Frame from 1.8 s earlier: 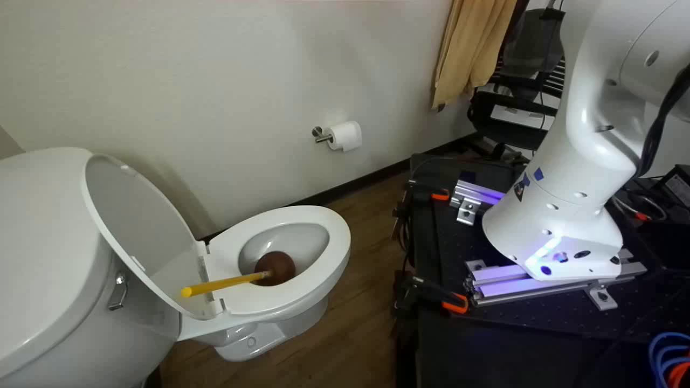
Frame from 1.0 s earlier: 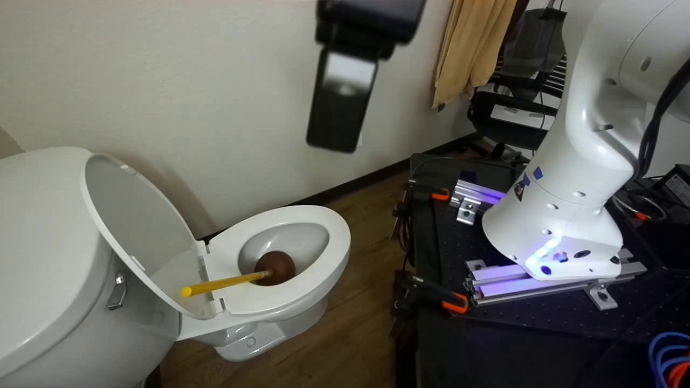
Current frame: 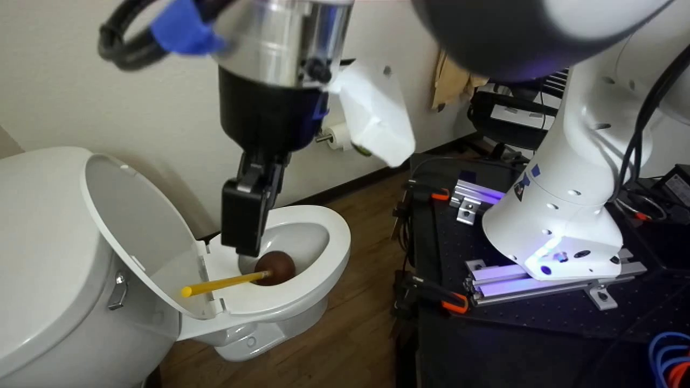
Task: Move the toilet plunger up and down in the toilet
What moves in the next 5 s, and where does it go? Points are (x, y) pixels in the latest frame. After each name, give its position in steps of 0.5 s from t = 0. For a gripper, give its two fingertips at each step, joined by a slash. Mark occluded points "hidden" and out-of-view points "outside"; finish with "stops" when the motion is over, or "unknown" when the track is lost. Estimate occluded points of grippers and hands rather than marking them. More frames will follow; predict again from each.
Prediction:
gripper: (266, 188)/(246, 246) (260, 221)/(235, 276) (258, 243)/(239, 293) (232, 253)/(212, 299) (223, 241)/(205, 284) (217, 269)/(205, 312) (210, 269)/(199, 312) (209, 265)/(197, 307) (208, 277)/(199, 308) (204, 288)/(201, 296) (204, 275)/(202, 281)

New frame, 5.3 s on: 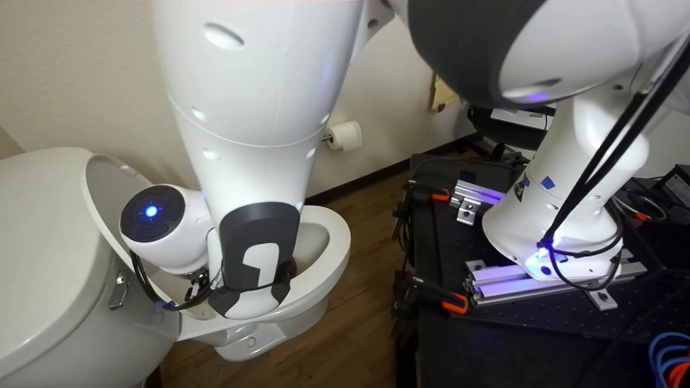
toilet plunger with yellow handle: (245, 279) (248, 281) (248, 281) hidden hidden hidden hidden hidden (252, 262) (261, 247) (263, 236)
gripper: (217, 263)/(210, 284) (235, 254)/(225, 295) (243, 266)/(233, 312) (227, 279)/(216, 324) (218, 283)/(206, 328) (210, 286)/(196, 331) (207, 297)/(200, 321) (200, 281)/(196, 296) (216, 232)/(213, 243) (239, 209)/(234, 217) (259, 169)/(252, 173)

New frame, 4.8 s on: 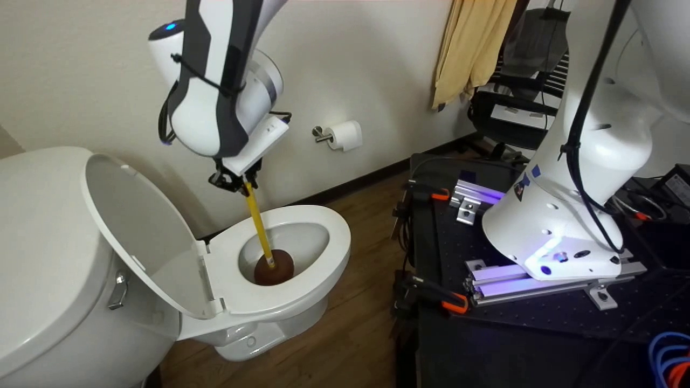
toilet plunger with yellow handle: (266, 242) (258, 225) (262, 227) (260, 232) (254, 236) (249, 237) (252, 231) (259, 231) (262, 237) (250, 236) (237, 225)
gripper: (252, 187)/(246, 193) (263, 153)/(256, 155) (259, 145)/(253, 148) (253, 161)/(249, 166) (242, 172)/(238, 177) (233, 173)/(228, 178) (241, 156)/(235, 160) (252, 159)/(247, 162) (243, 173)/(239, 178) (225, 169)/(220, 173) (205, 145)/(199, 149)

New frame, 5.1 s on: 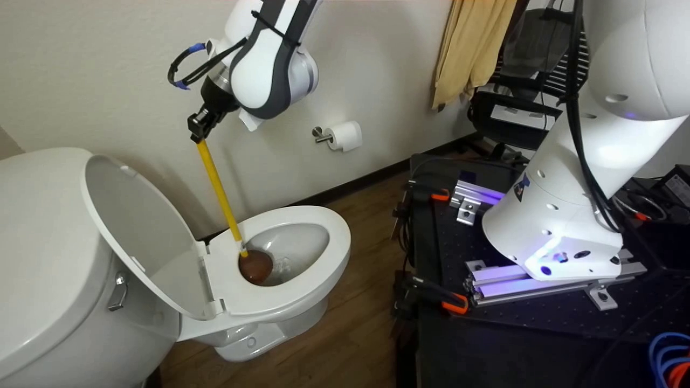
toilet plunger with yellow handle: (233, 221) (244, 220) (255, 228) (259, 234) (250, 235) (242, 234) (239, 228) (248, 234) (249, 236) (242, 234) (250, 254)
gripper: (200, 135)/(195, 139) (216, 136)/(211, 141) (236, 153)/(231, 158) (241, 162)/(236, 166) (227, 168)/(222, 173) (216, 165)/(210, 171) (212, 145)/(207, 150) (232, 159)/(227, 164) (222, 170)/(217, 175) (213, 167)/(208, 172) (206, 130)/(201, 135)

